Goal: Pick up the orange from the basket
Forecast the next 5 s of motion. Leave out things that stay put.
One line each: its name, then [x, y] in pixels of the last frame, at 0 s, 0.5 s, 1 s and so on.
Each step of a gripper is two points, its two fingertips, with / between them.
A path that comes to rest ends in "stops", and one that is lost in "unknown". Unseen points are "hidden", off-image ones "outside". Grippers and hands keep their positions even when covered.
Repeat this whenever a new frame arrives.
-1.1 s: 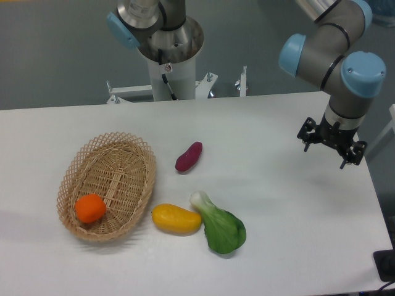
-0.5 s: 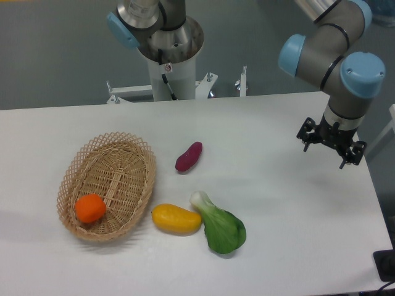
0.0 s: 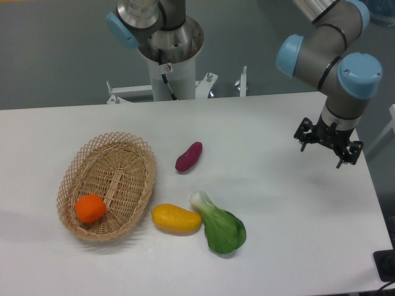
orange: [90, 208] [90, 208] [90, 208] [90, 208] [90, 208] [90, 208] [90, 208] [93, 207] [164, 208] [240, 192] [288, 179]
gripper: [338, 165]/[305, 149] [316, 171]/[284, 155] [274, 191]/[242, 176] [200, 207]/[169, 190] [111, 211]/[87, 188] [99, 215]/[76, 192] [96, 218]/[82, 205] [88, 210]/[85, 208] [163, 211]/[159, 209] [261, 193]/[257, 192] [304, 171]/[300, 170]

